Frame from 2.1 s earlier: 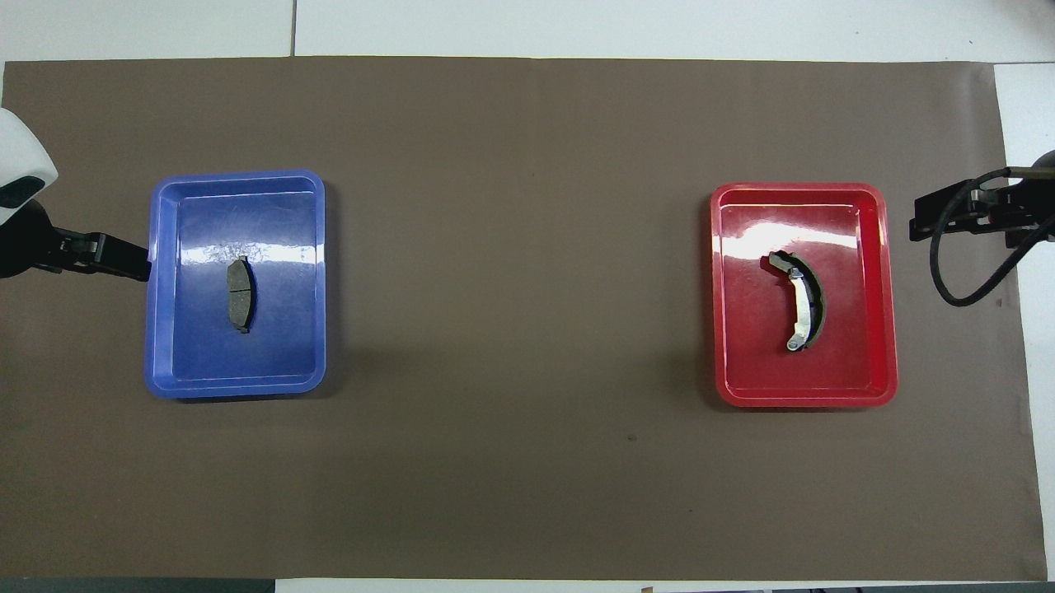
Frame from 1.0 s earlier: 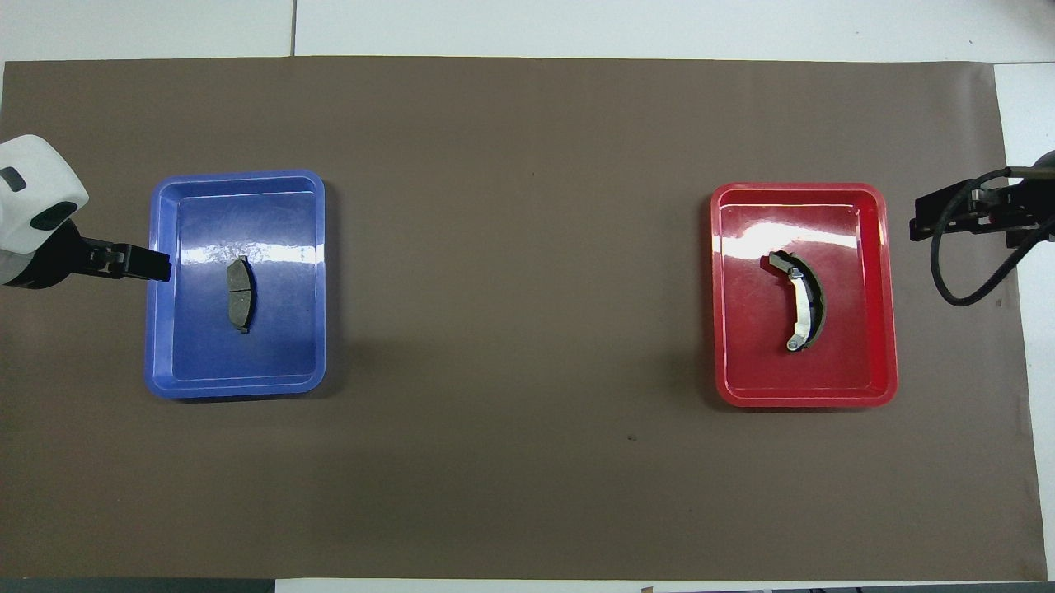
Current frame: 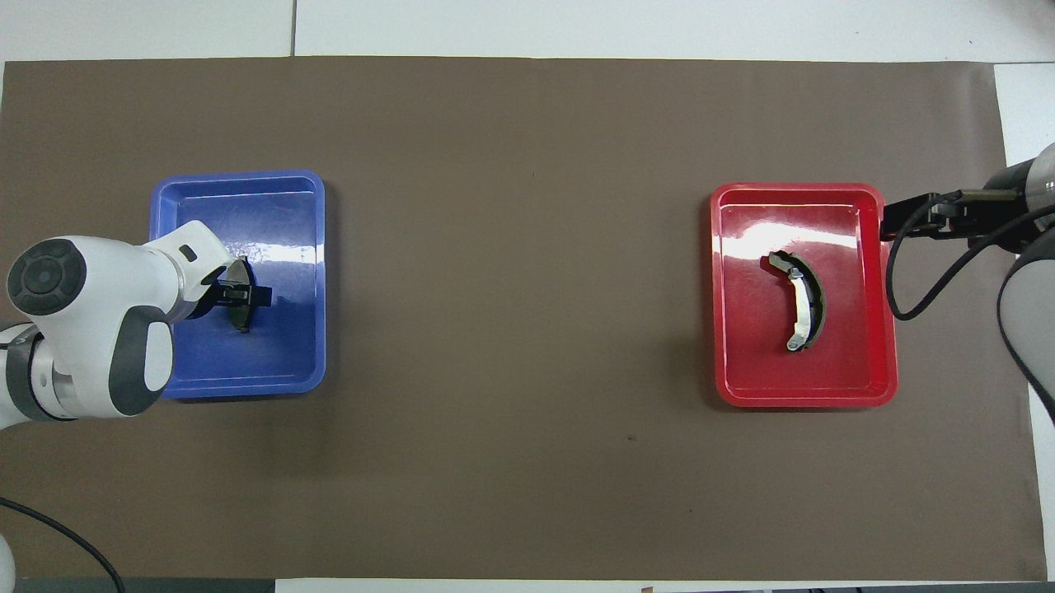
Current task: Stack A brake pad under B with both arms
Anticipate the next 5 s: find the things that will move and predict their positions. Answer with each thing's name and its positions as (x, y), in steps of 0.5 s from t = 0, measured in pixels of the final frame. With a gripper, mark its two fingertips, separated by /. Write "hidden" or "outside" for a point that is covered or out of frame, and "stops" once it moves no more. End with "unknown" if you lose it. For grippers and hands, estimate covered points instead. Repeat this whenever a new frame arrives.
small grey brake pad: (241, 293) (240, 293) (264, 291) (333, 290) hidden hidden (534, 295) stops
curved black and silver brake shoe: (799, 300) (799, 300) (799, 300) (799, 300) (799, 300) (820, 286) (833, 272) (748, 279) (638, 285) (560, 285) (544, 290)
robot's left gripper: (257, 290)/(200, 287) (258, 294)/(218, 292) (248, 286)/(224, 284) (314, 277)/(288, 275) (469, 285)/(444, 286) (546, 291)/(522, 290) (561, 288)/(508, 286) (447, 264)/(383, 264) (257, 255)/(183, 256) (139, 262)/(54, 263) (93, 268)/(4, 269)
robot's right gripper: (973, 235)/(888, 229) (869, 278)/(805, 284) (842, 296)/(784, 304) (834, 301)/(783, 310) (819, 304)/(793, 307) (837, 293)/(809, 296) (867, 275)/(836, 278) (778, 283)/(748, 286) (657, 299)/(627, 302) (580, 285)/(552, 286) (570, 291)/(543, 292)

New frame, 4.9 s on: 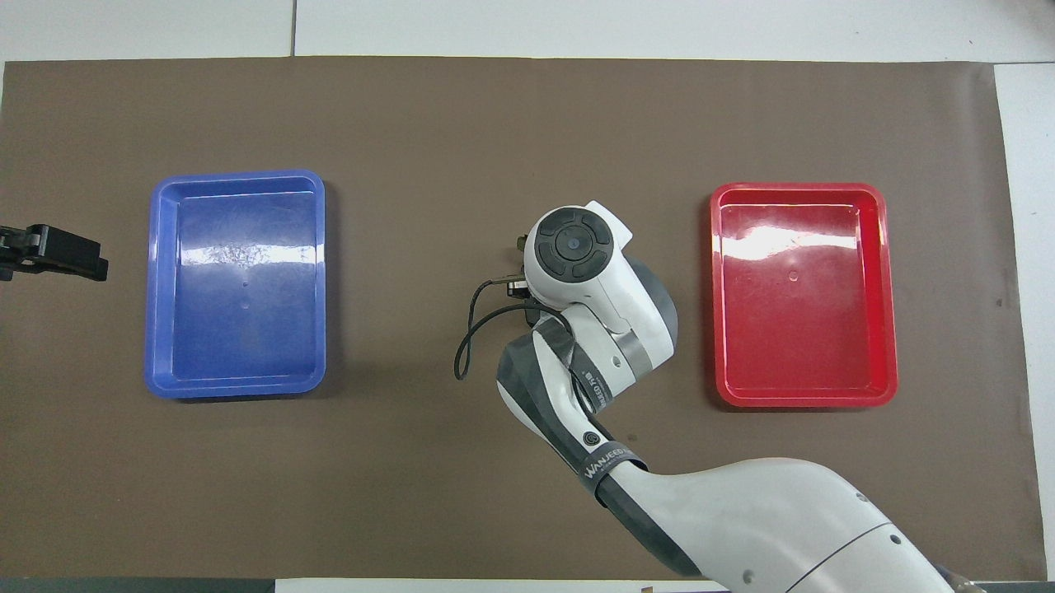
robot's right gripper: (570, 290)/(543, 292) (564, 295)/(538, 295) (565, 297)/(539, 297) (572, 298)/(531, 298) (590, 284)/(531, 283) (767, 220)/(698, 207) (905, 247)/(826, 233) (1039, 279)/(946, 265) (1042, 263)/(947, 251) stops

